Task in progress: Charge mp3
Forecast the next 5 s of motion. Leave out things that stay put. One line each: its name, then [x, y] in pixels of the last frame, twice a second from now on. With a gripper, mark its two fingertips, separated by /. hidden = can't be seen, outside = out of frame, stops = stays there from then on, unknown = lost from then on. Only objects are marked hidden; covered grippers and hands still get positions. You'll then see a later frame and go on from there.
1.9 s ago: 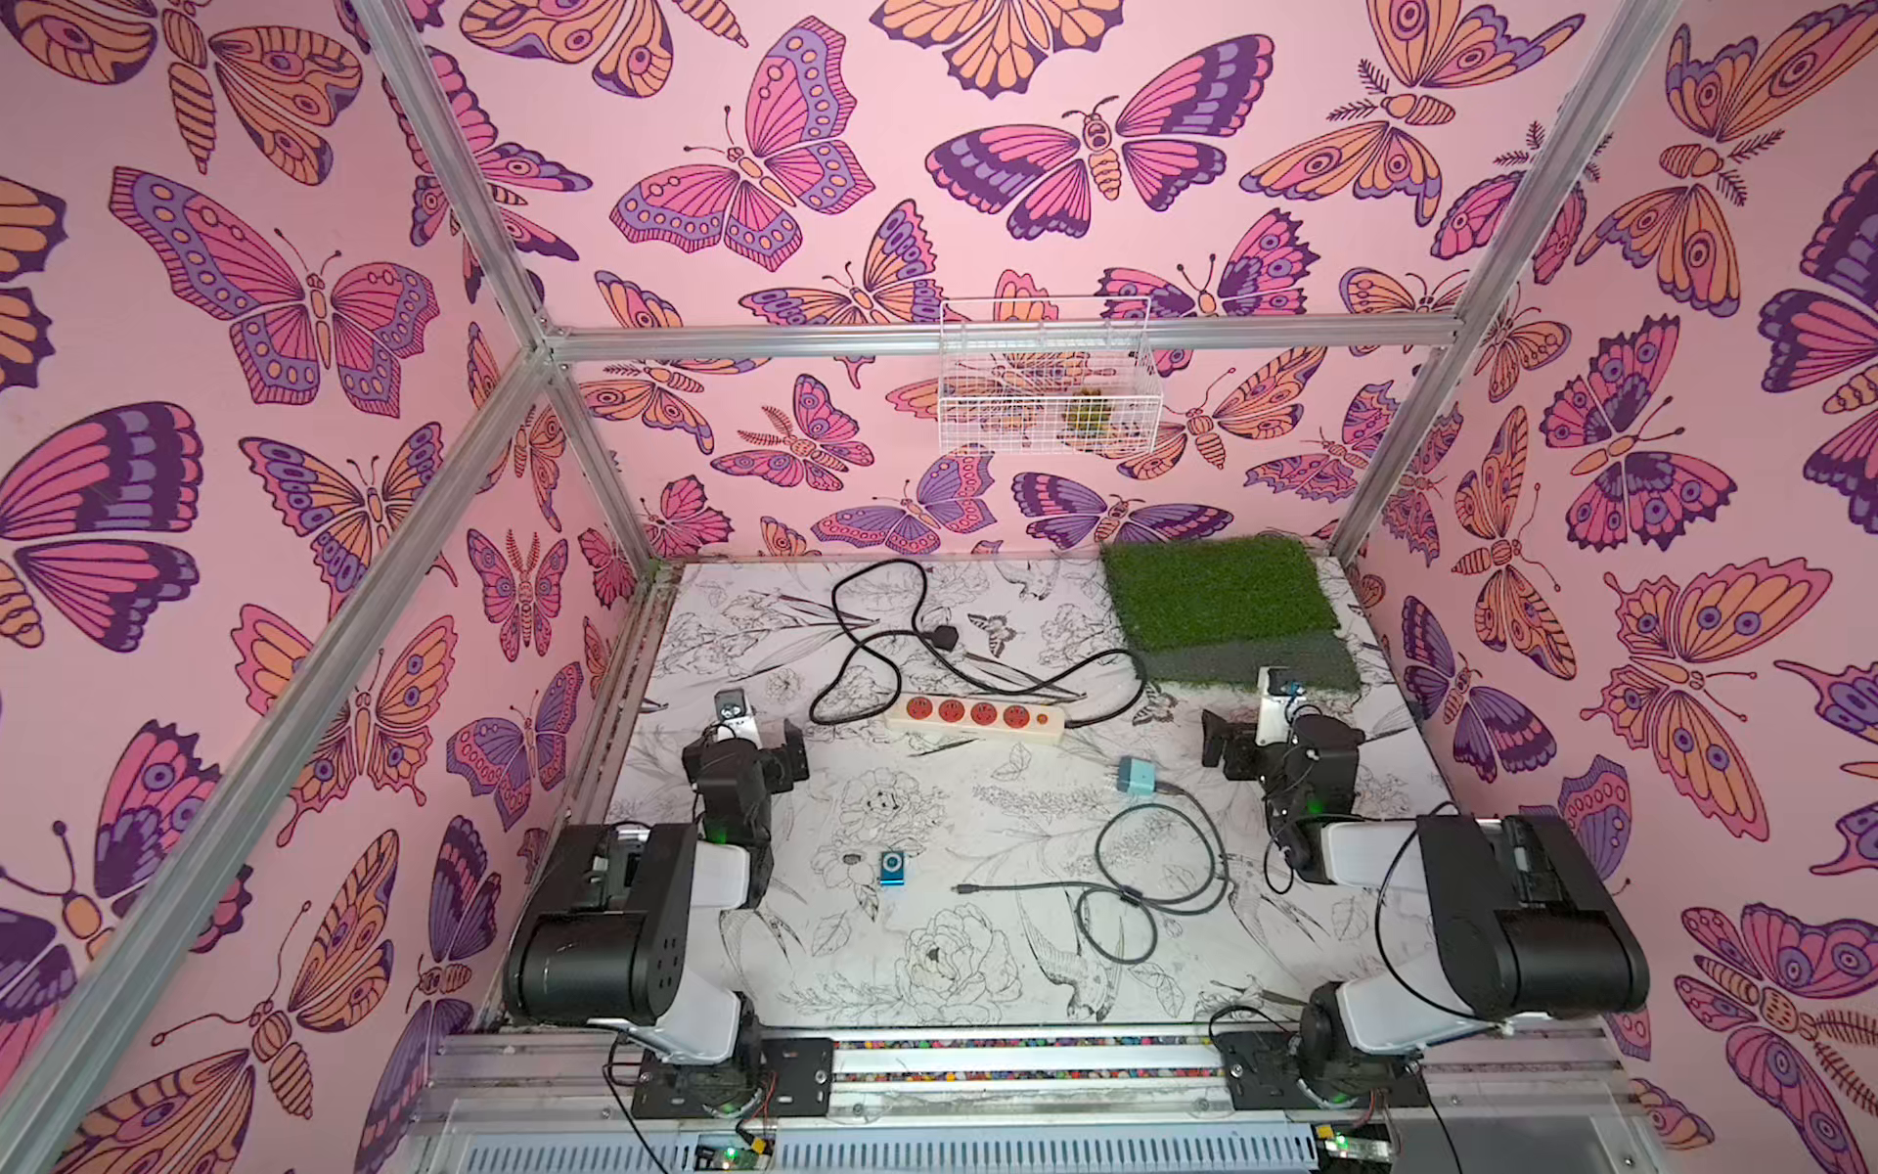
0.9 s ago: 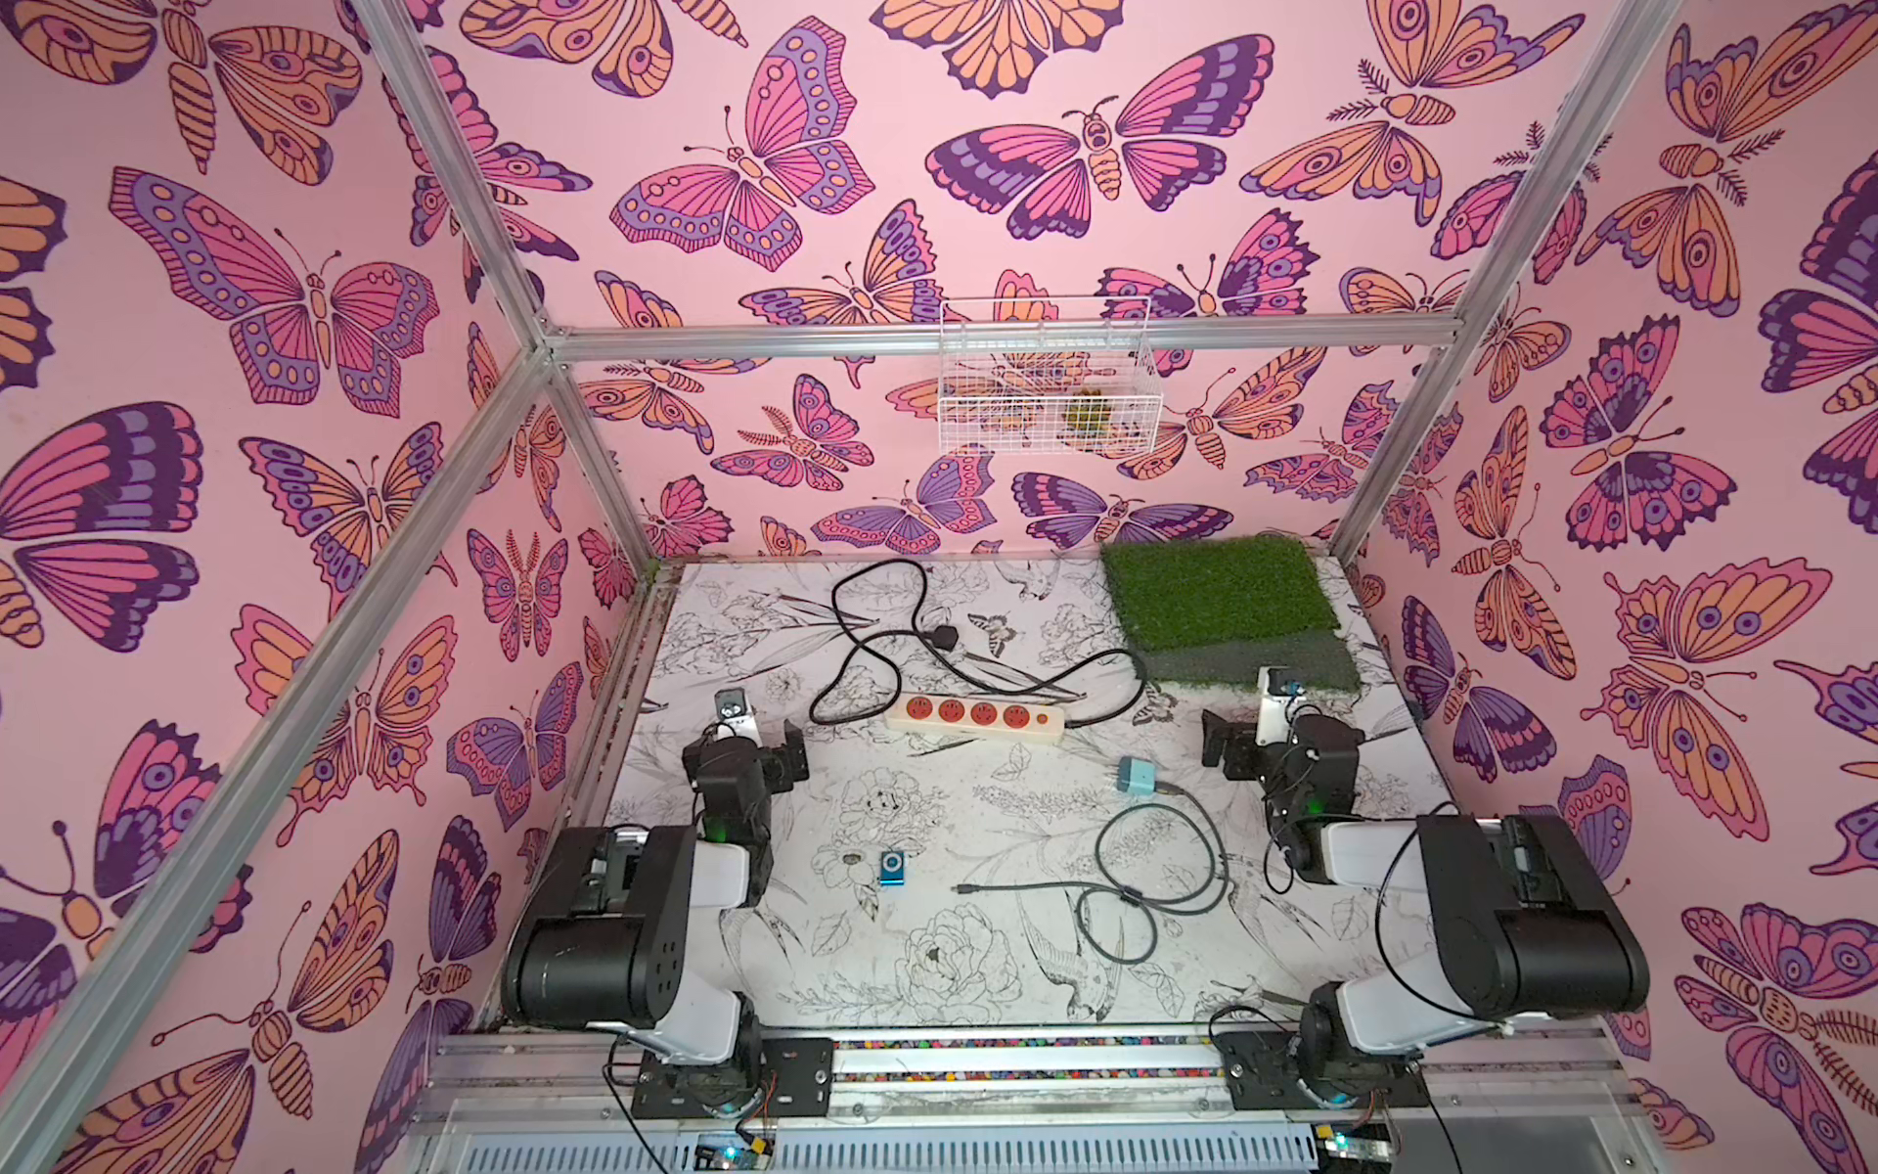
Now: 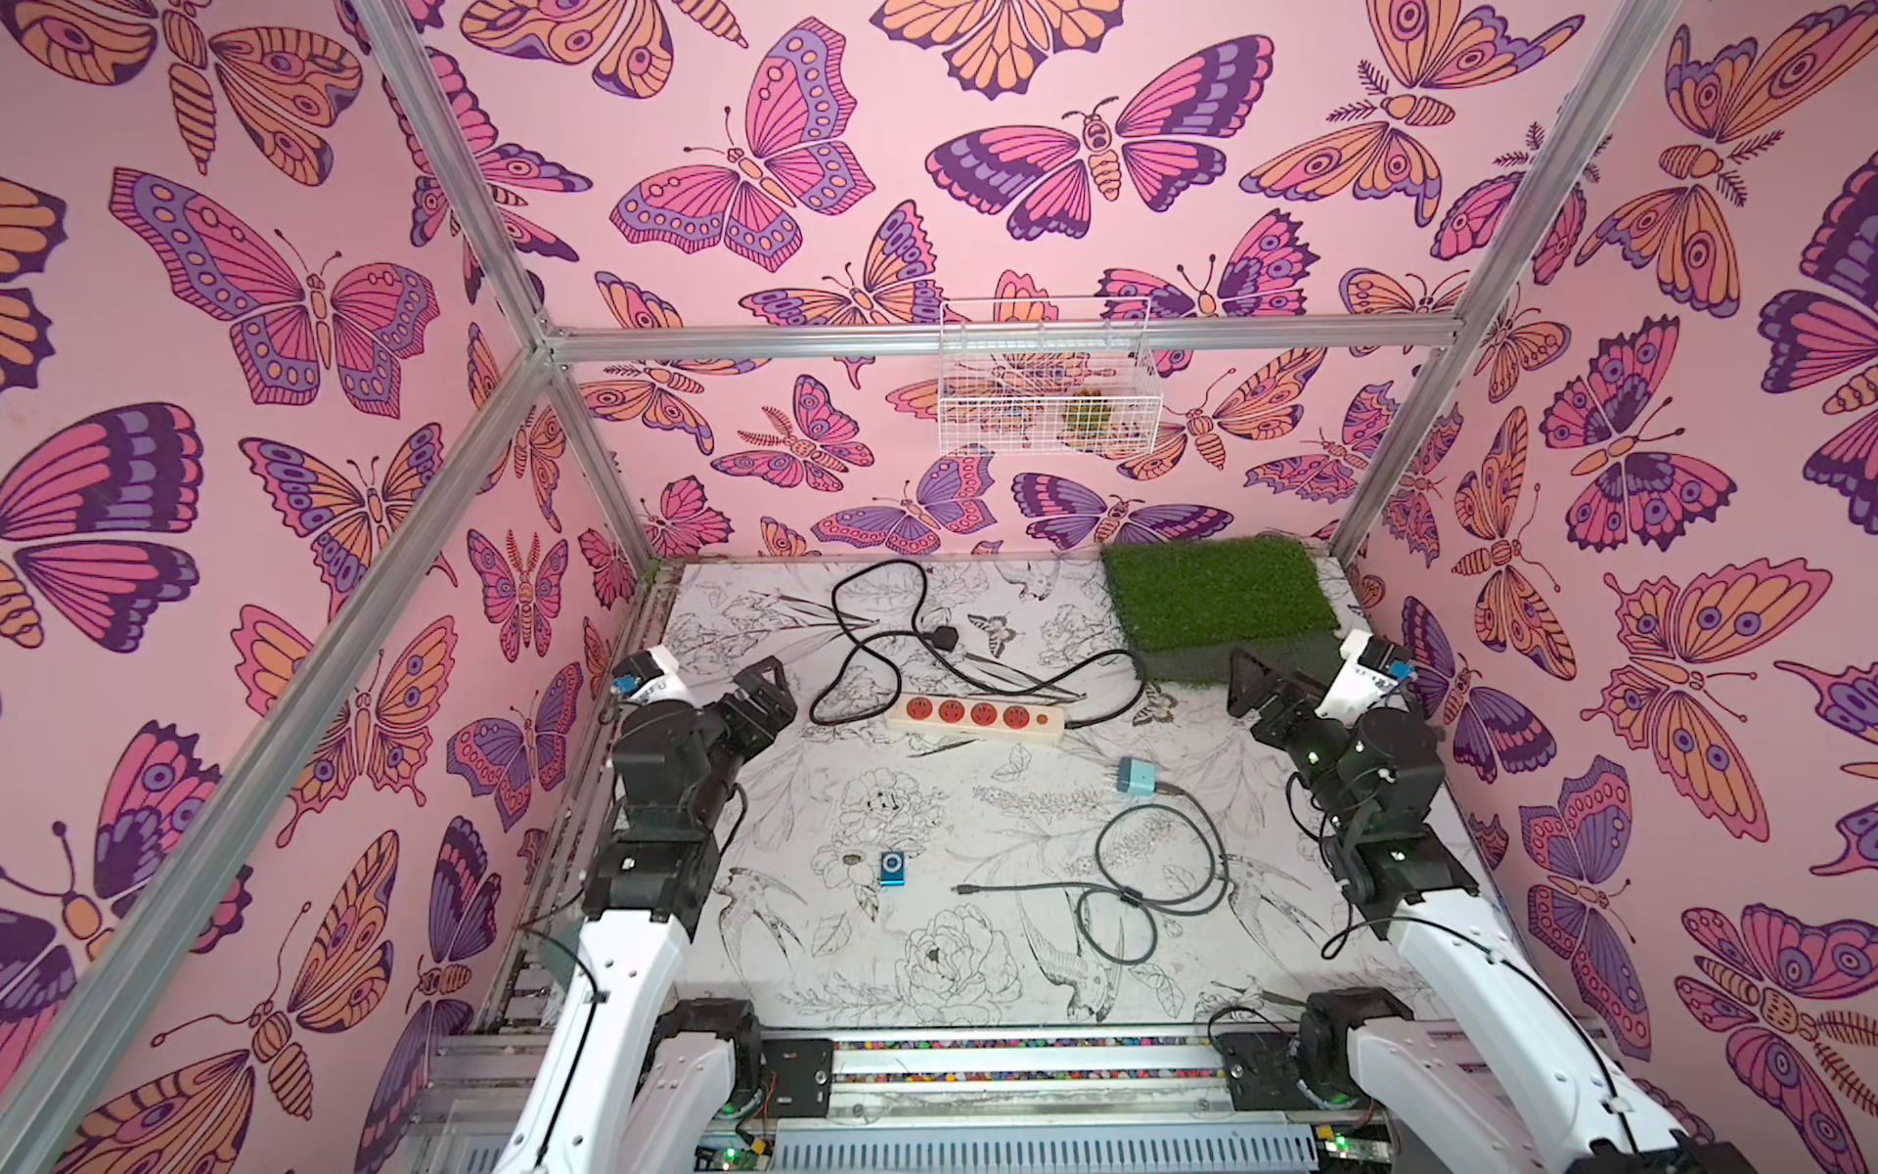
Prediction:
robot's left gripper: [722, 704]/[777, 661] [772, 802]/[820, 737] [829, 895]/[874, 820] [856, 904]/[888, 830] [877, 900]/[900, 832] [890, 901]/[906, 843] [892, 898]/[905, 846] [892, 898]/[904, 848] stops
robot's right gripper: [1235, 649]/[1290, 673] [1186, 673]/[1245, 690] [1155, 681]/[1221, 688] [1115, 699]/[1186, 692] [1100, 707]/[1171, 694] [1092, 713]/[1163, 697] [1089, 716]/[1160, 700] [1086, 718]/[1157, 701] [1086, 717]/[1157, 699] [1082, 720]/[1153, 701] [1030, 764]/[1092, 729]

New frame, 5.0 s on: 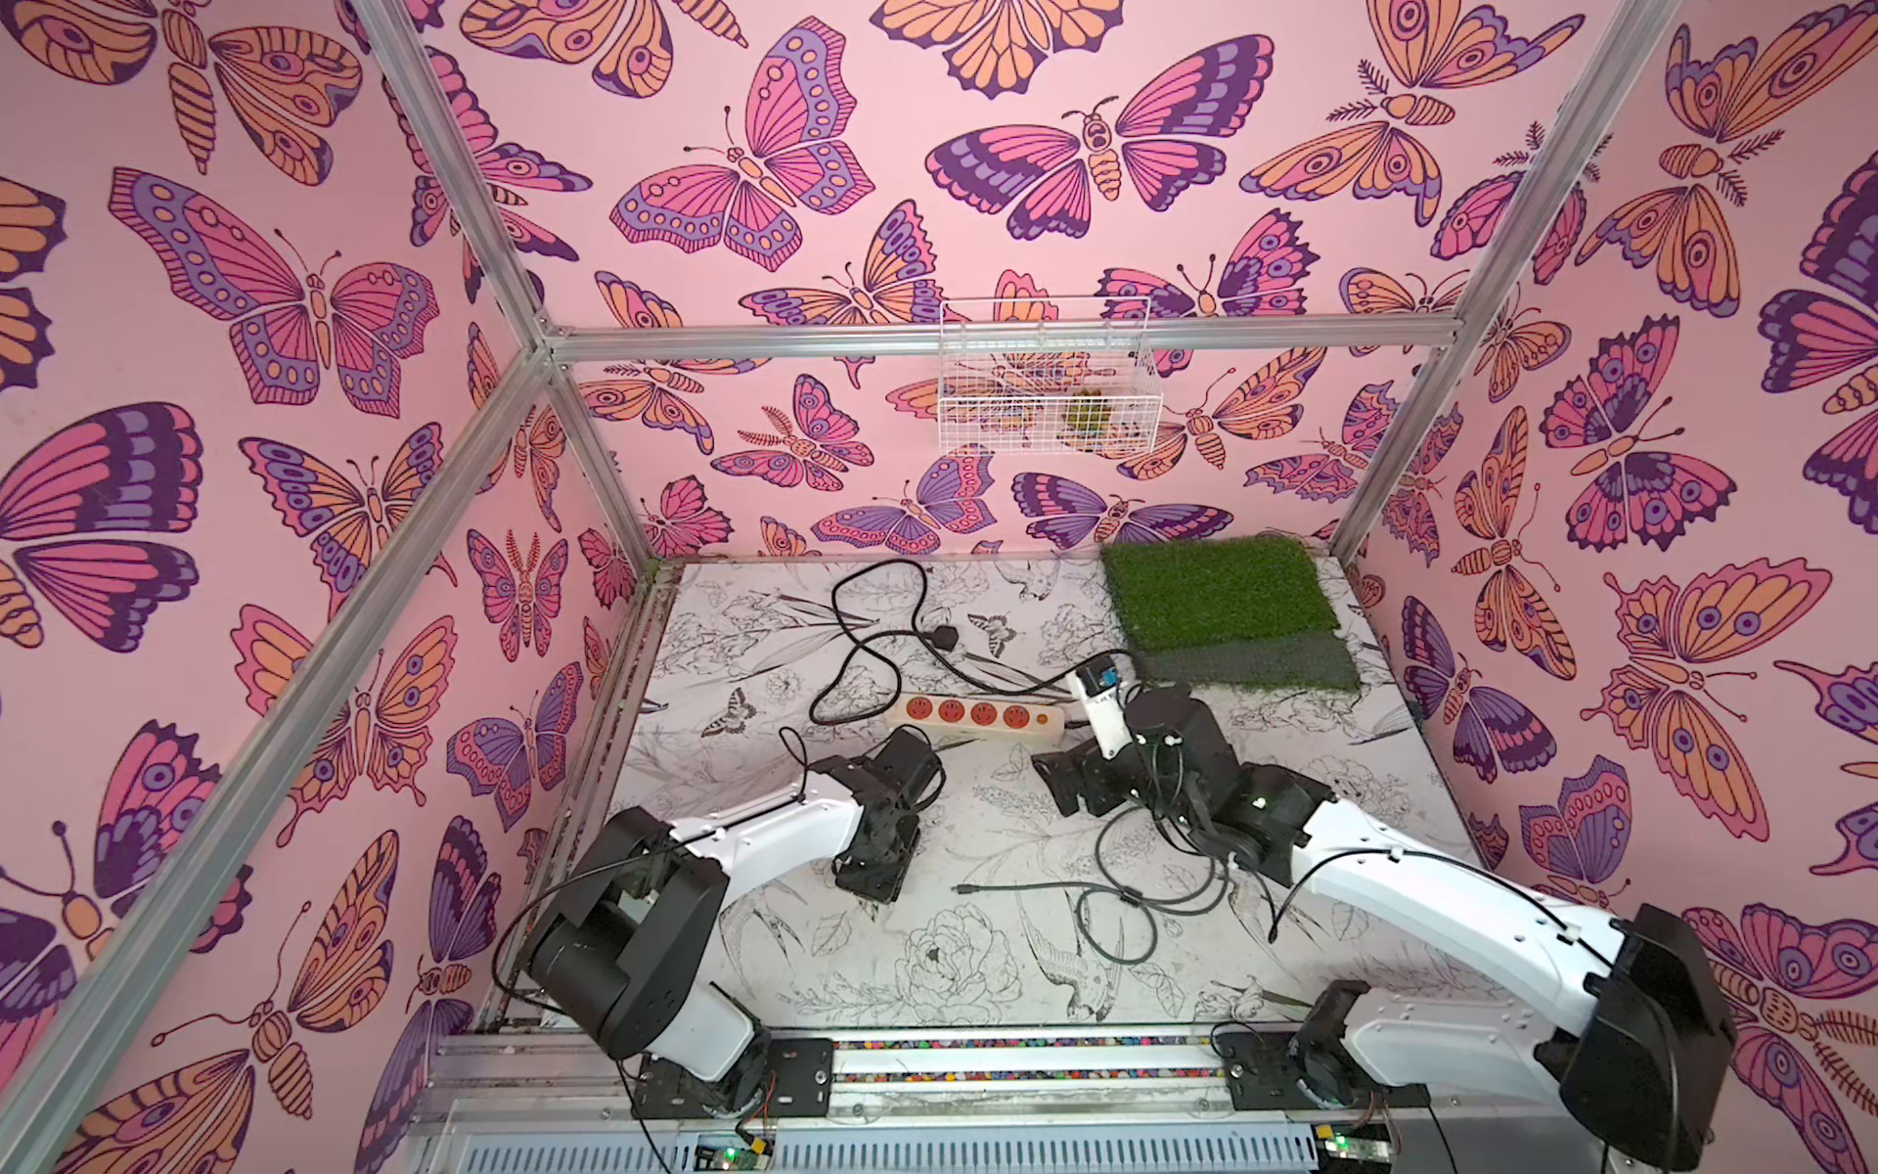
robot's right gripper: [1036, 758]/[1099, 724] [995, 876]/[1028, 834] [982, 890]/[1007, 853] [972, 895]/[991, 867] [964, 892]/[978, 871] [962, 886]/[971, 872] [959, 891]/[970, 875] [966, 890]/[975, 877] stops

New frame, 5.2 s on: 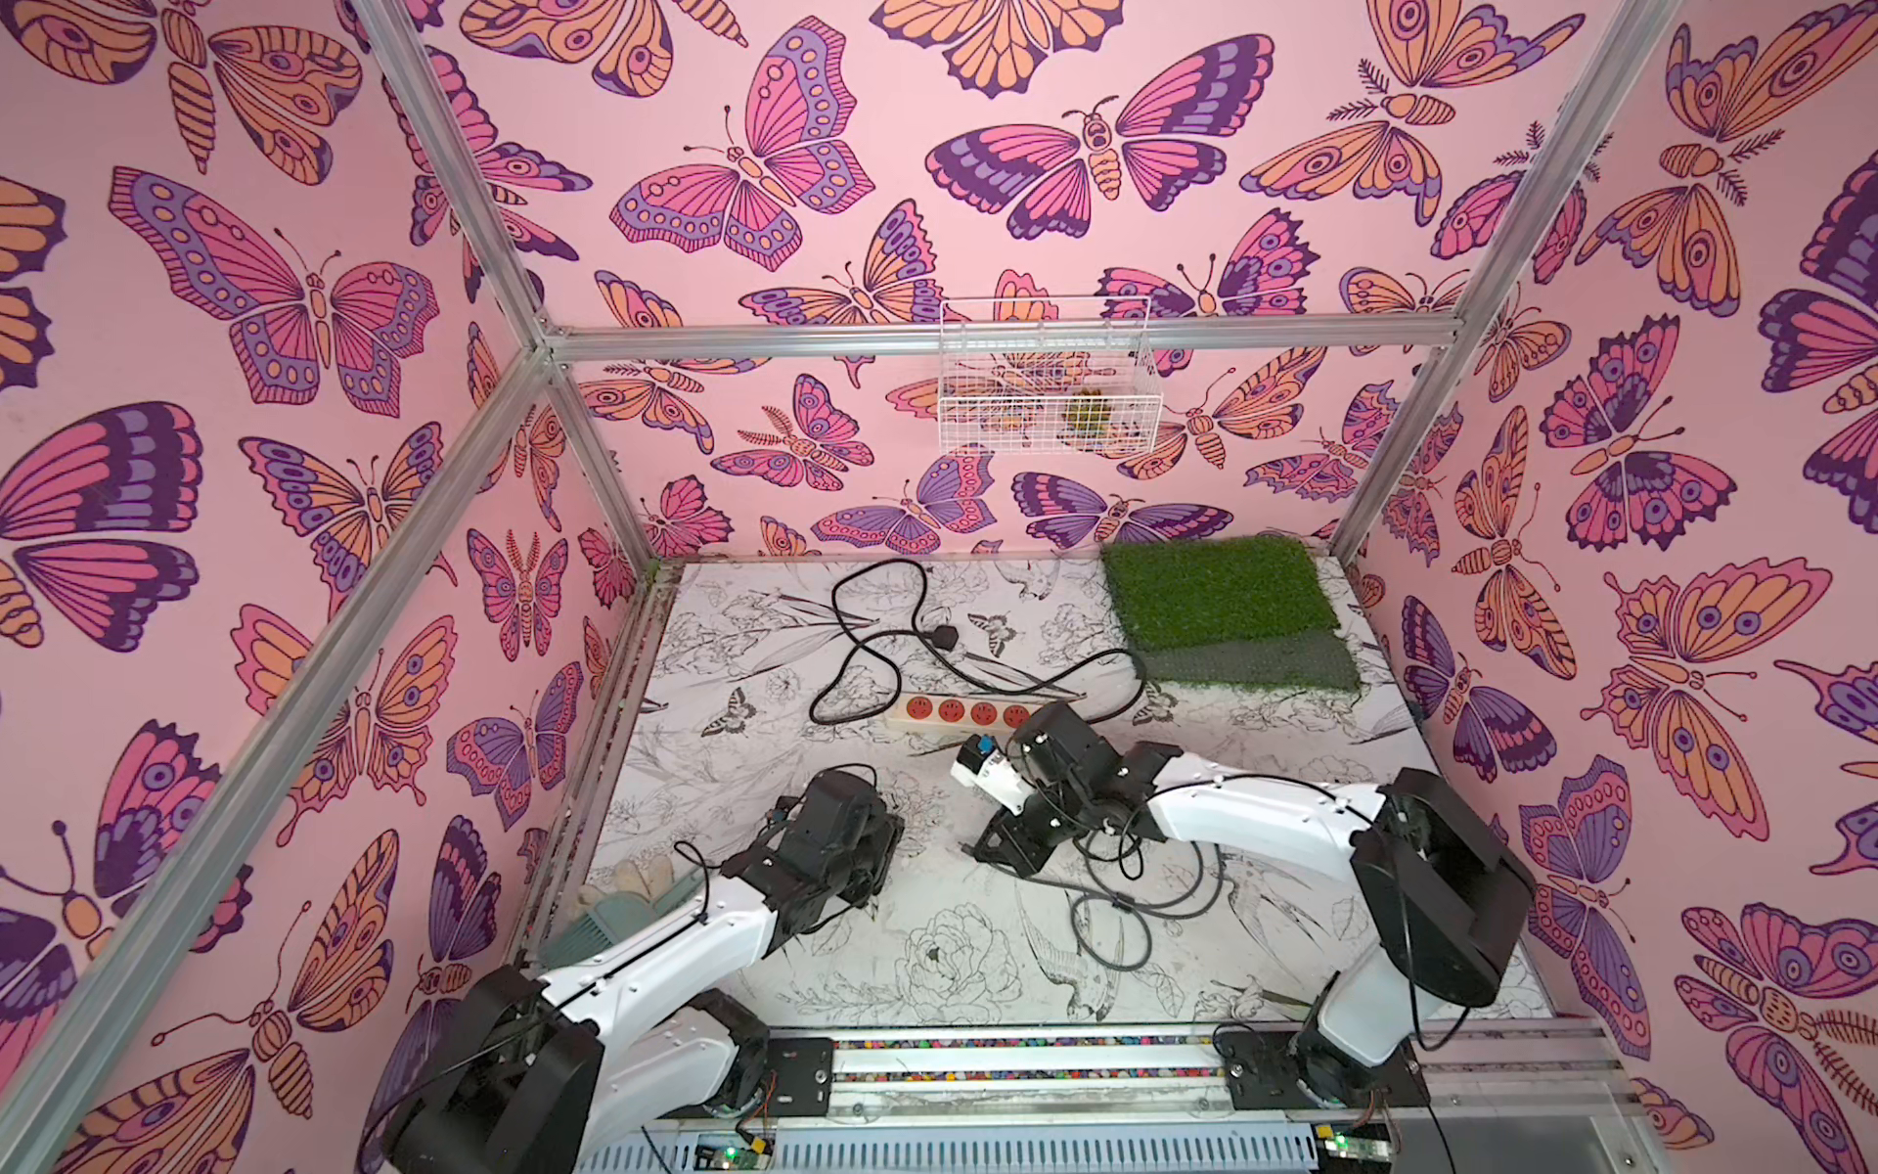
grey USB cable: [1127, 880] [1112, 883] [1101, 874] [1093, 867] [1086, 861] stops
robot's left gripper: [889, 850]/[900, 822] [903, 818]/[912, 793] [917, 793]/[923, 773] [926, 795]/[932, 777] [926, 798]/[932, 780] [927, 796]/[932, 779] [924, 792]/[929, 777] stops
robot's right gripper: [975, 856]/[978, 853] [965, 863]/[968, 860] [959, 835]/[960, 833] [953, 819]/[955, 817] [951, 810]/[952, 809] [952, 810]/[953, 809] [951, 809]/[951, 808] [954, 814]/[955, 814] [954, 812]/[955, 812] [949, 802]/[949, 802] [947, 798]/[947, 798]

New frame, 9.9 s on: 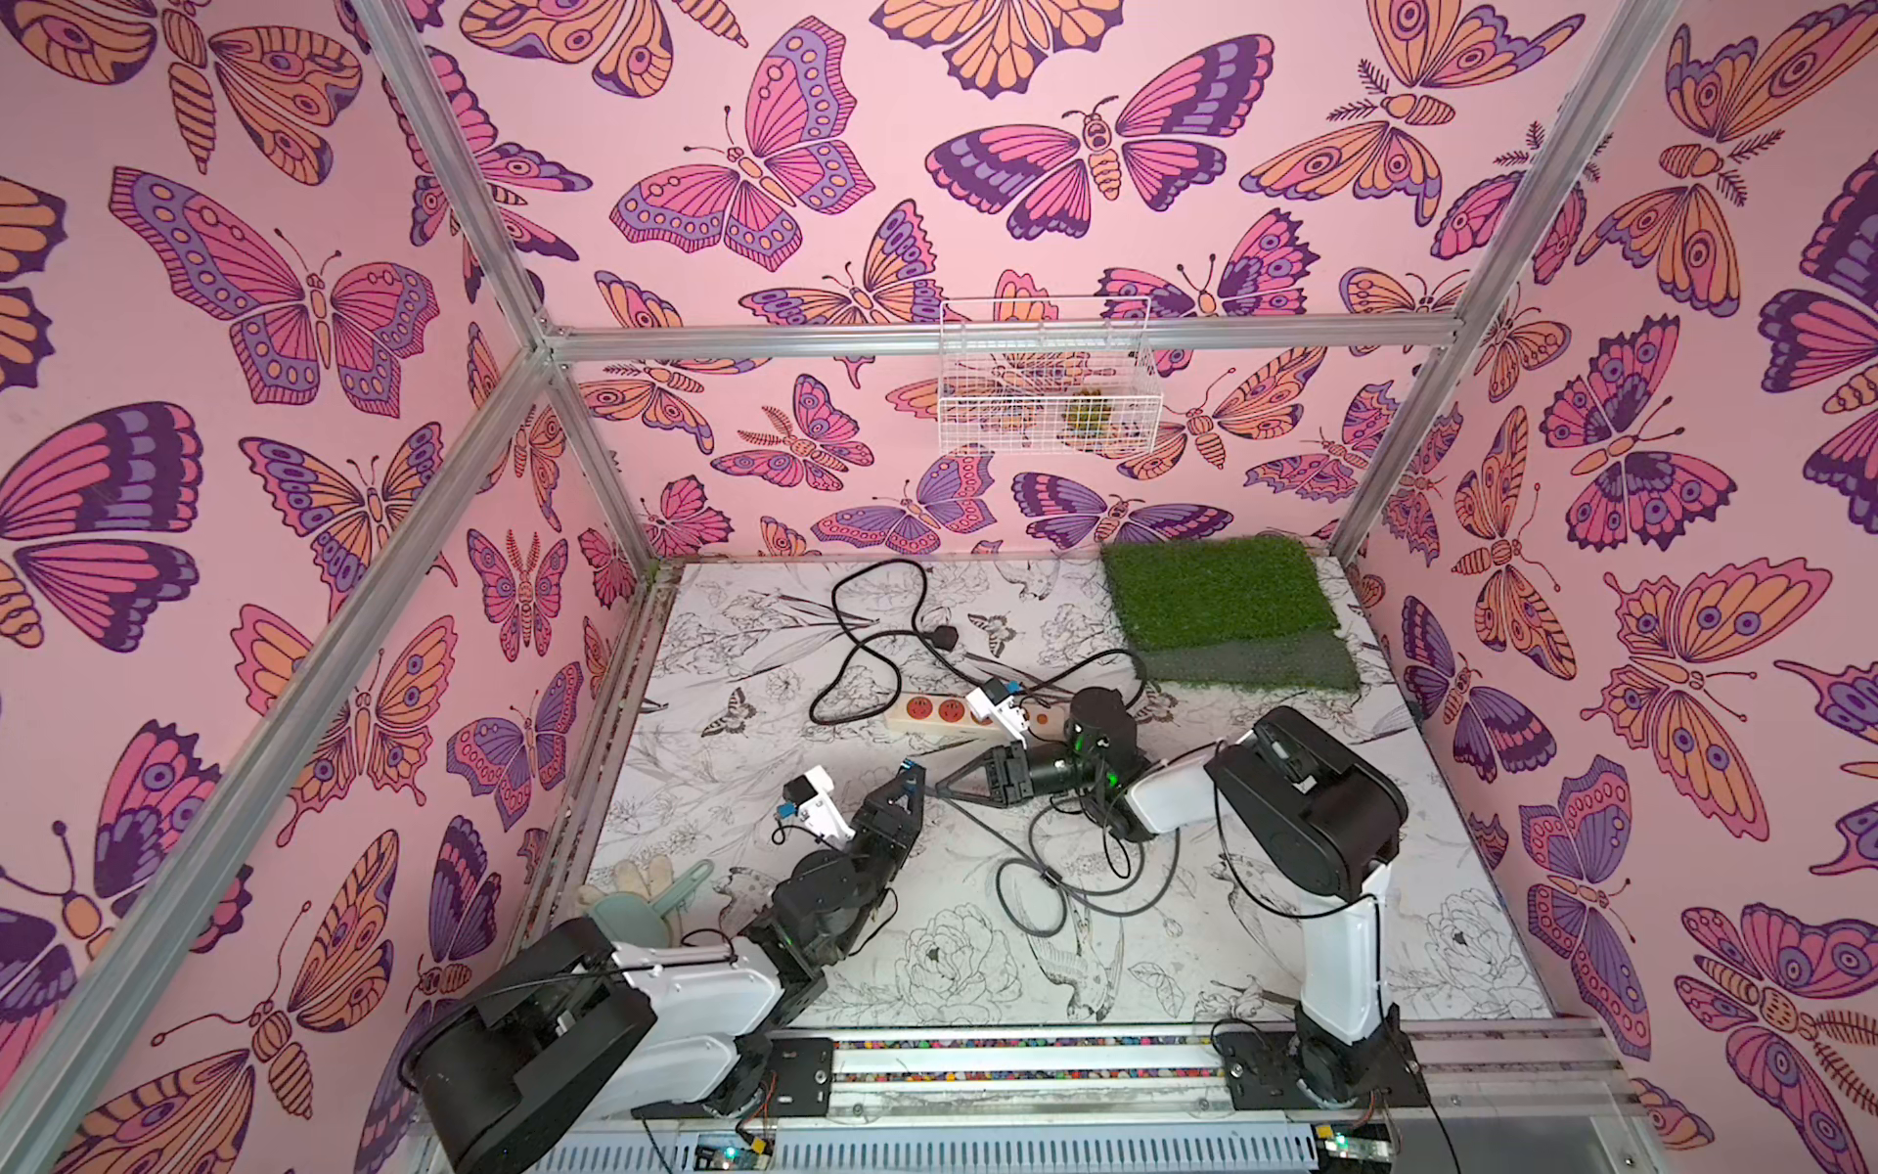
blue mp3 player: [910, 775] [910, 775] [933, 801] hidden hidden hidden hidden [898, 910] stops
grey USB cable: [1068, 851] [1068, 848] [1092, 872] [1087, 884] stops
robot's left gripper: [918, 786]/[924, 772] [916, 787]/[923, 773] [936, 814]/[945, 799] [911, 848]/[929, 827] [905, 883]/[925, 861] [908, 890]/[937, 857] [891, 899]/[939, 849] [861, 871]/[911, 820] [847, 869]/[900, 818] [851, 874]/[904, 825] [869, 865]/[919, 816]
robot's right gripper: [938, 791]/[938, 792] [936, 790]/[937, 791] [960, 742]/[964, 742] [1026, 751]/[1058, 743] [1092, 793]/[1143, 782] [1117, 788]/[1175, 780] [1123, 777]/[1178, 773] [1121, 772]/[1175, 770] [1118, 781]/[1160, 779] [1124, 780]/[1154, 779] [1109, 772]/[1138, 767]

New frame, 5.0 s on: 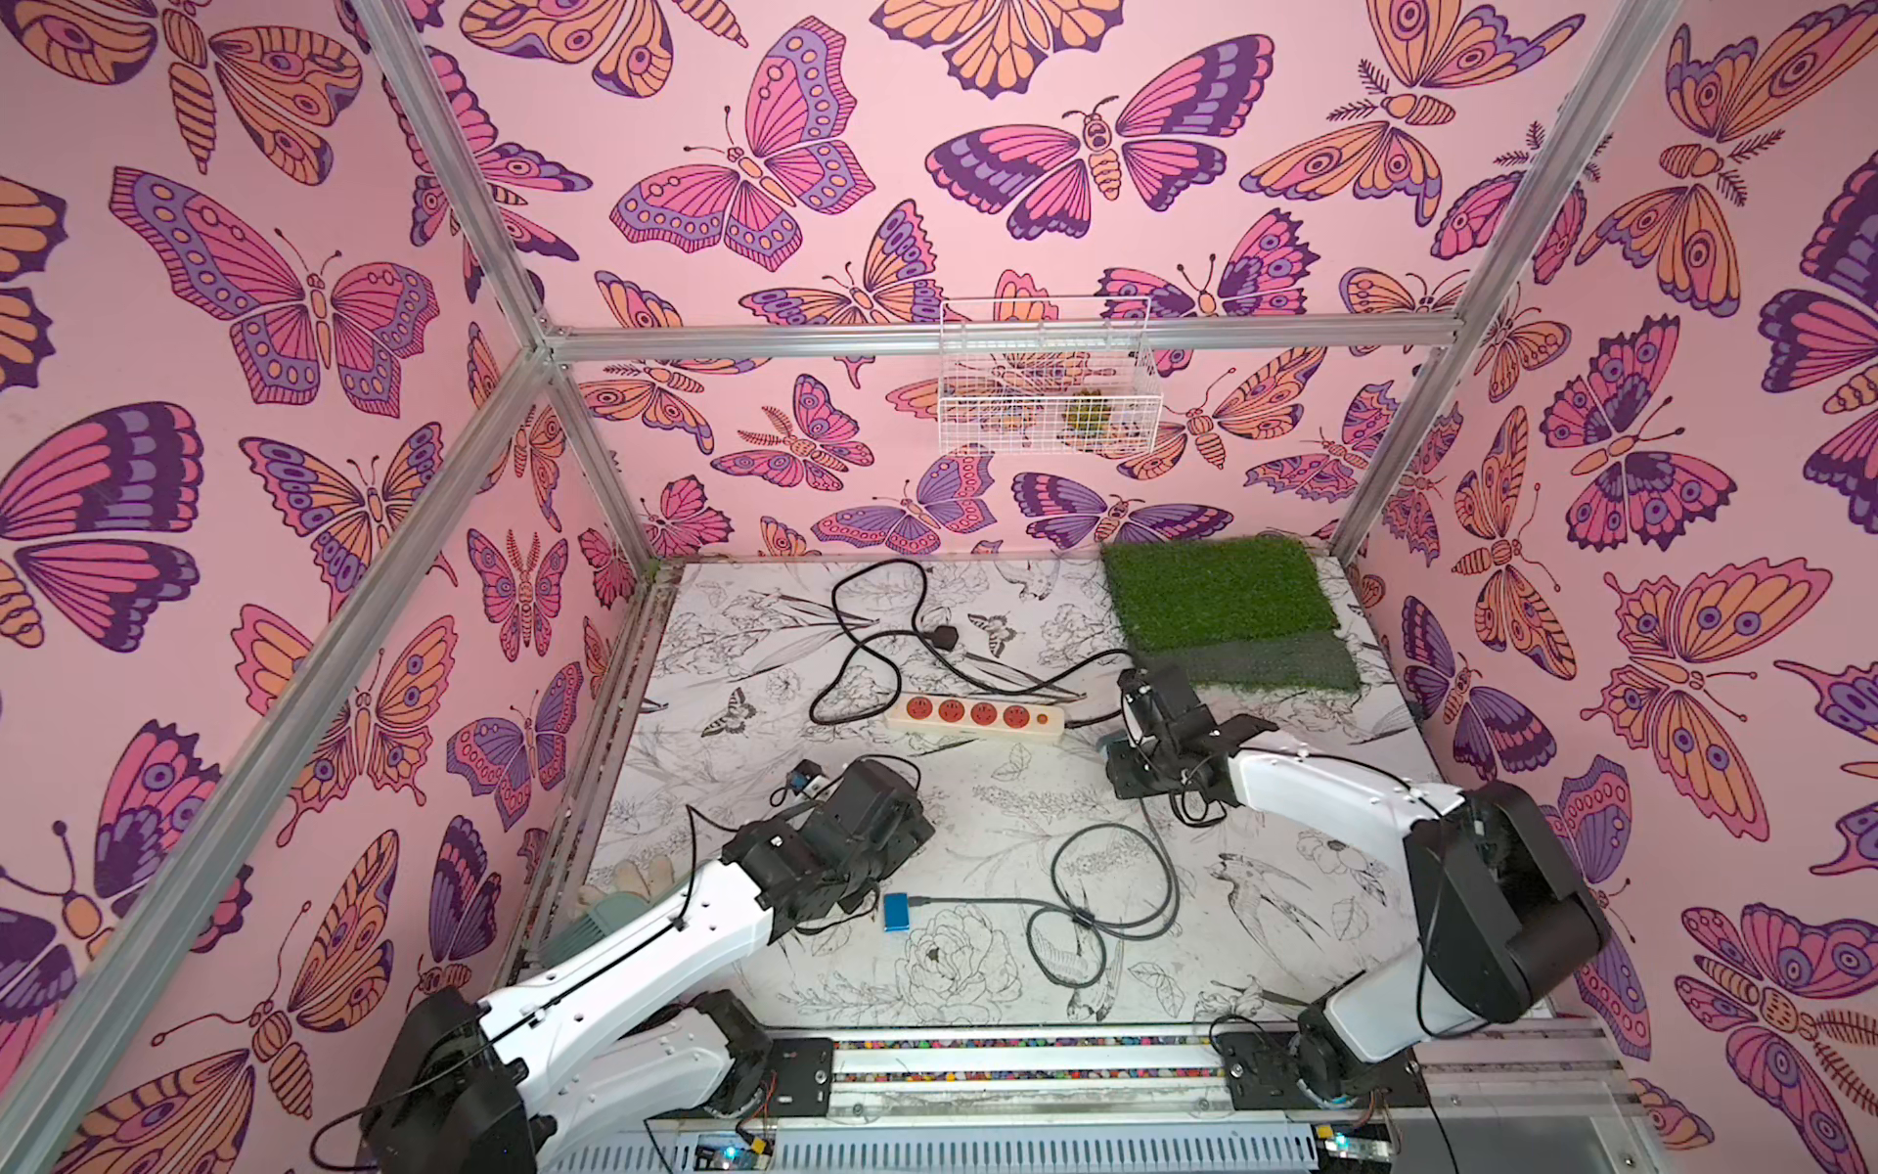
light blue charger plug: [1115, 754] [1053, 769] [1045, 784] [1036, 798] [1036, 798] [1034, 797] [1029, 794] [1010, 789] [987, 814] [980, 828] [980, 831]
grey USB cable: [1080, 895] [1065, 913] [1062, 916] [1059, 919] [1059, 919] [1058, 919] [1055, 921] [1052, 923] stops
robot's left gripper: [869, 865]/[919, 816] [910, 835]/[952, 787] [944, 817]/[979, 771] [932, 837]/[967, 791] [920, 840]/[956, 794] [918, 841]/[954, 795] [916, 843]/[951, 796] [920, 839]/[954, 793] [941, 825]/[969, 782] [959, 817]/[979, 784] [962, 822]/[977, 798]
robot's right gripper: [1109, 772]/[1138, 767] [1052, 792]/[1075, 785] [1035, 809]/[1055, 800] [1028, 819]/[1066, 794] [1024, 822]/[1063, 794] [1024, 818]/[1057, 793] [1028, 815]/[1051, 797] [1007, 809]/[1027, 791] [984, 833]/[998, 815] [980, 845]/[993, 828] [982, 848]/[994, 830]

